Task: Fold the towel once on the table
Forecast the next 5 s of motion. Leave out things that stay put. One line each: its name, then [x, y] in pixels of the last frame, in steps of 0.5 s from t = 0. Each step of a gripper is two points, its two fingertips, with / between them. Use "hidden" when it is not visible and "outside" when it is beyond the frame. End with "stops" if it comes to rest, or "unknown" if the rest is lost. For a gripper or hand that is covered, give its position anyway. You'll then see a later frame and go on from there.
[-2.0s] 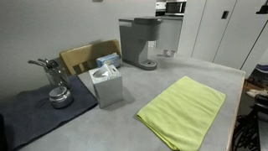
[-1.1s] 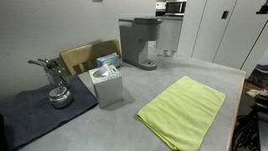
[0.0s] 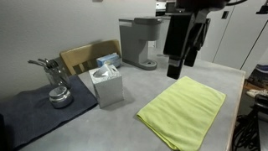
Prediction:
gripper: [186, 65]/[173, 76] [185, 65]/[171, 76] [176, 77]/[161, 89] [169, 90]/[154, 102] [167, 92]/[151, 104] [166, 103]/[152, 118] [162, 109]/[149, 127] [162, 107]/[150, 126] [162, 110]/[150, 129] [159, 114]/[149, 130] [154, 120]/[150, 125]

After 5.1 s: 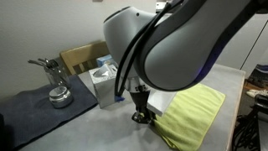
yellow-green towel: [185, 112] [186, 111] [188, 110] [190, 107] [191, 106] [192, 104] [191, 103] [191, 101] [191, 99] [191, 97] [193, 96]
gripper: [153, 121]/[151, 124] [153, 120]/[152, 121] [155, 112]/[154, 112] [159, 105]/[159, 106] [171, 103]/[170, 103] [174, 97]/[174, 98] [175, 92]/[175, 93] [176, 84]/[176, 84] [178, 80]/[178, 81] [180, 79]/[180, 79] [185, 77]/[185, 77]

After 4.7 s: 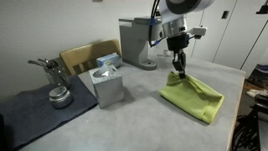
yellow-green towel: [192, 96] [195, 96] [197, 94] [199, 92] [199, 93] [198, 94] stops
gripper: [183, 78]/[182, 78] [187, 77]/[187, 77] [191, 76]/[190, 77] [194, 73]/[194, 74] [194, 74]/[194, 74] [194, 77]/[194, 77] [196, 76]/[196, 77] [198, 77]/[199, 79] [197, 75]/[199, 80] [192, 70]/[194, 76] [185, 59]/[183, 65]

